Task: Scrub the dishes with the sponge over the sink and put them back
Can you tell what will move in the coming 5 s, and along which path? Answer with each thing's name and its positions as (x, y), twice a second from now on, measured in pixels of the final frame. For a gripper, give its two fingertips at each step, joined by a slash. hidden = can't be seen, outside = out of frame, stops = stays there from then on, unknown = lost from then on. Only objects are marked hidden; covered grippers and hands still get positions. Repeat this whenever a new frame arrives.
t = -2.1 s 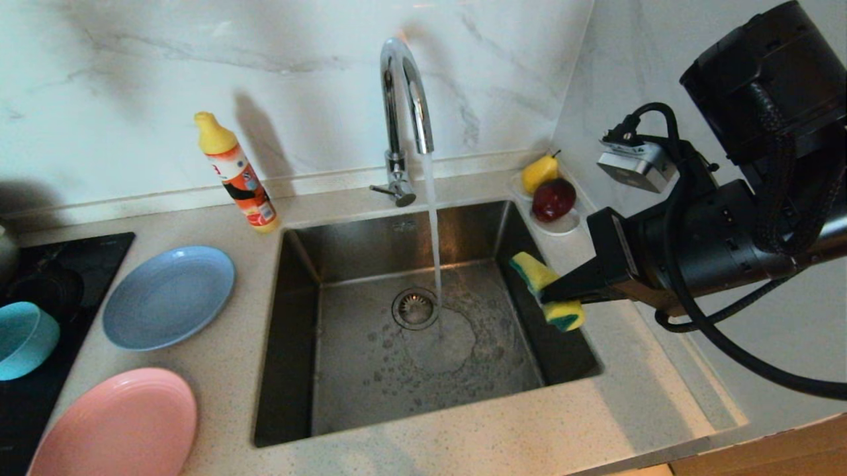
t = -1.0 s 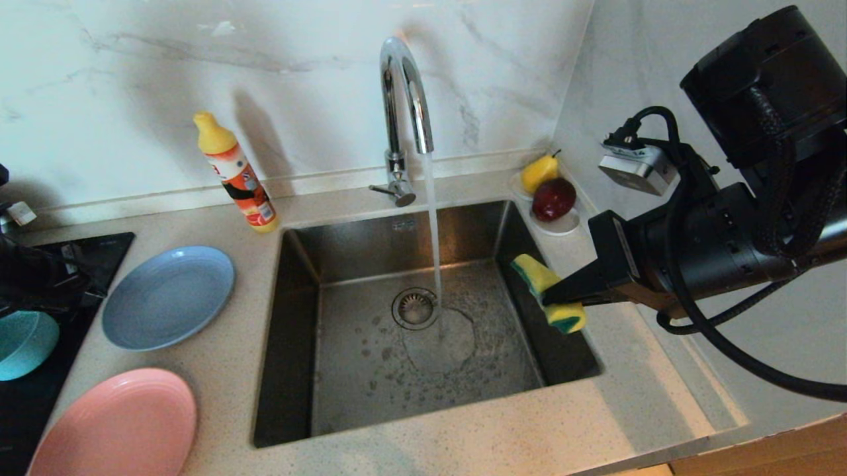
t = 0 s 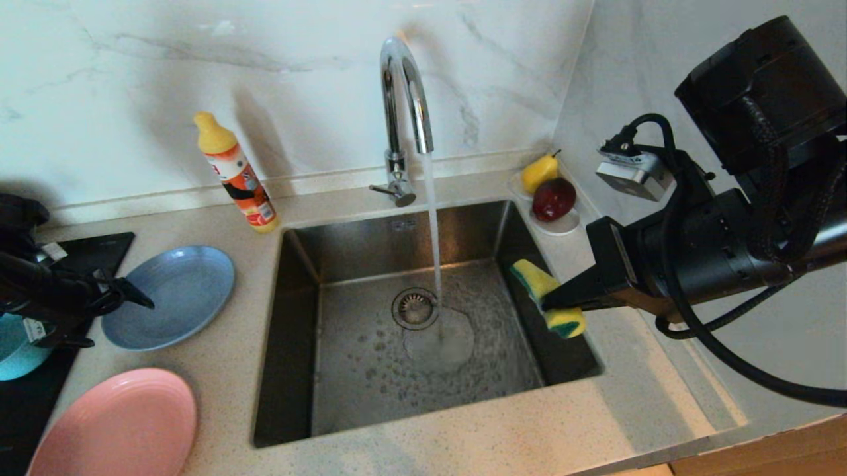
blue plate: (169, 297) (169, 297) (169, 297) (169, 297) (169, 297) (182, 280) (183, 271) (177, 263) (152, 229) (132, 227) (113, 228)
robot's left gripper: (89, 344)/(148, 305) (101, 335)/(155, 292) (105, 331)/(158, 287) (107, 332)/(159, 288) (107, 333)/(159, 290) (117, 317)/(141, 298) (127, 308)/(127, 308) (114, 291)/(115, 291) (79, 252)/(80, 251) (39, 226)/(39, 226) (23, 244)/(24, 244)

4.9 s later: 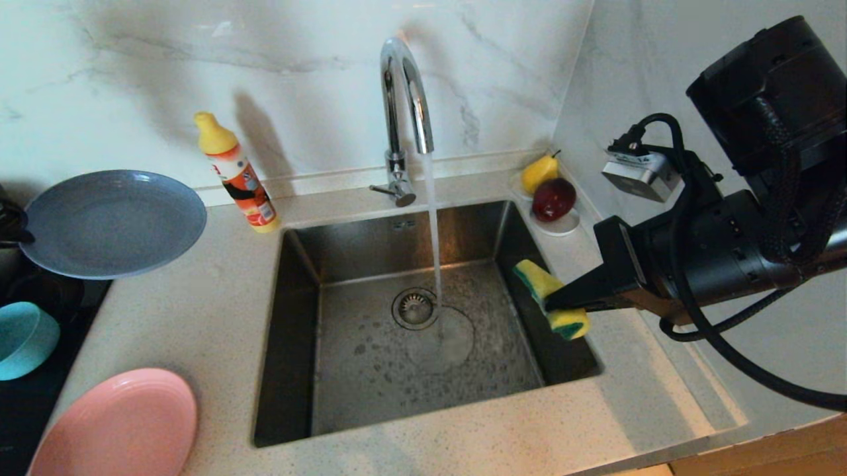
blue plate: (114, 225) (112, 252) (156, 278) (240, 286) (320, 288) (375, 285) (407, 279) (400, 274) (386, 270) (373, 266) (347, 246)
robot's left gripper: (25, 242)/(26, 242) (12, 267)/(13, 266) (59, 284)/(60, 283) (157, 282)/(158, 281) (251, 273)/(252, 272) (315, 273)/(315, 273) (347, 271)/(348, 271) (372, 283)/(373, 283) (376, 289)/(377, 289) (316, 257)/(317, 257) (266, 226)/(267, 226)

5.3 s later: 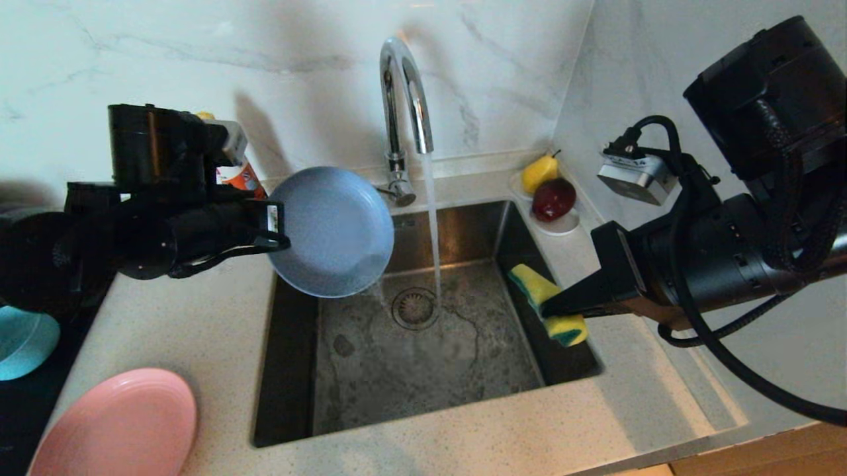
blue plate: (330, 231) (325, 238) (320, 270) (338, 319) (345, 332) (372, 334) (395, 337) stops
yellow and green sponge: (548, 305) (547, 307) (548, 311) (540, 323) (513, 357) (458, 420) (416, 460) (391, 471) (383, 471) (374, 472) (375, 461)
robot's left gripper: (262, 213)/(263, 213) (257, 216)/(258, 216) (254, 249)/(255, 249) (267, 301)/(268, 301) (269, 307)/(269, 307) (295, 305)/(296, 305) (320, 299)/(321, 299) (327, 304)/(328, 304) stops
robot's right gripper: (549, 310)/(550, 310) (548, 310)/(549, 311) (549, 315)/(550, 315) (544, 323)/(545, 323) (512, 363)/(514, 363) (451, 426)/(453, 425) outside outside outside outside outside

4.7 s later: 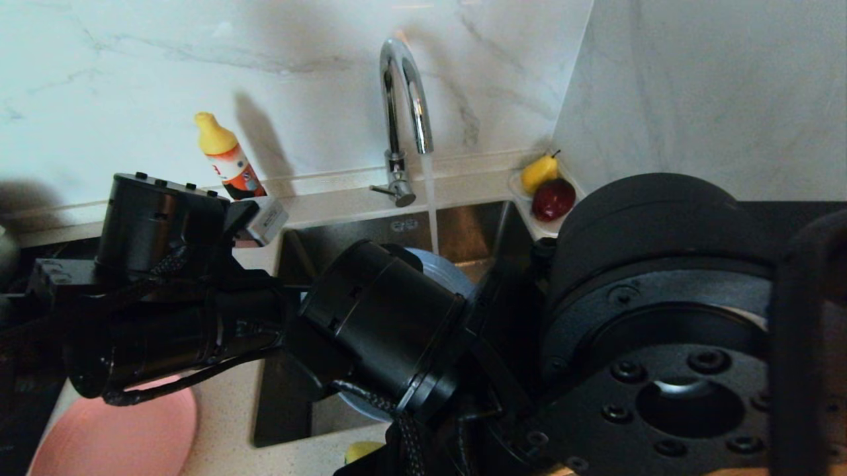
blue plate: (400, 336) (398, 340) (400, 346) (403, 351) (405, 356) (406, 362) (407, 367) (407, 366) (408, 360) stops
yellow and green sponge: (373, 469) (377, 453) (389, 431) (411, 403) (418, 387) (404, 390) (391, 393) (396, 395) (418, 394) (443, 377) (443, 346)
robot's left gripper: (327, 303)/(328, 303) (325, 307)/(326, 307) (325, 309)/(326, 309) (326, 313)/(327, 314) (328, 320)/(328, 320) (330, 327)/(331, 327) (330, 329)/(331, 329) (329, 323)/(331, 324) stops
robot's right gripper: outside (378, 473)/(381, 472) (387, 445)/(389, 444) (403, 411)/(405, 411) (425, 377)/(427, 377) (408, 363)/(410, 362) (382, 394)/(383, 393) (394, 431)/(395, 430) (428, 413)/(429, 413) (461, 398)/(463, 398) (448, 354)/(449, 353)

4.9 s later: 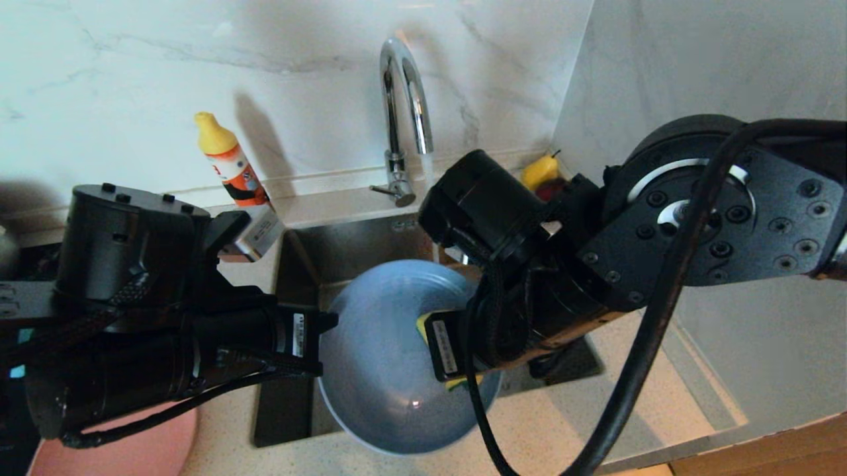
blue plate: (410, 357) (410, 365) (413, 369) (413, 369) (414, 370) stops
yellow and green sponge: (447, 350) (429, 341) (397, 372) (378, 413) (392, 427) (400, 442) (401, 441) (404, 411) (411, 386) (419, 364) (410, 336)
robot's left gripper: (330, 319)/(330, 319) (331, 325)/(332, 325) (334, 328)/(335, 328) (334, 328)/(335, 328) (334, 329)/(335, 329) (335, 331)/(336, 331) stops
robot's right gripper: (455, 361)/(456, 361) (424, 350)/(425, 350) (390, 383)/(392, 382) (376, 435)/(378, 434) (397, 441)/(398, 441) (396, 455)/(398, 454) (396, 446)/(398, 446) (408, 409)/(410, 409) (423, 376)/(425, 376) (428, 358)/(429, 358) (415, 331)/(417, 331)

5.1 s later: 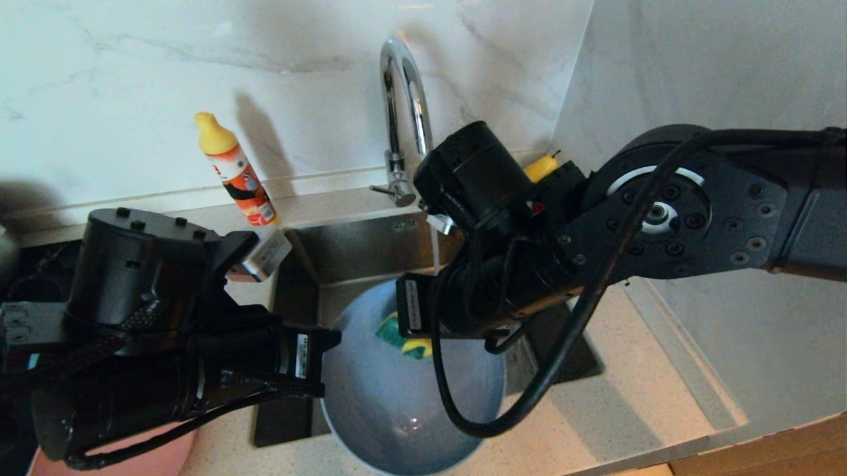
blue plate: (413, 377) (413, 378) (412, 376) (414, 356) (416, 333) (420, 310) (428, 288) (435, 280) (430, 284) (396, 282) (347, 259)
yellow and green sponge: (409, 332) (395, 369) (413, 375) (446, 341) (482, 301) (518, 270) (552, 278) (573, 287) (572, 294) (566, 298) (560, 304)
robot's left gripper: (332, 336)/(333, 337) (334, 337)/(335, 337) (333, 334)/(334, 335) (333, 332)/(334, 332) (336, 321)/(336, 322) (348, 285)/(349, 285) (368, 262)/(368, 262) (382, 265)/(383, 265) (379, 272)/(379, 272) (342, 263)/(343, 263) (275, 237)/(276, 237)
robot's right gripper: (413, 328)/(415, 328) (389, 367)/(391, 367) (413, 384)/(415, 384) (460, 369)/(461, 369) (483, 333)/(485, 333) (524, 263)/(526, 264) (560, 276)/(561, 276) (576, 294)/(578, 294) (573, 298)/(575, 298) (567, 304)/(568, 304) (562, 308)/(564, 308)

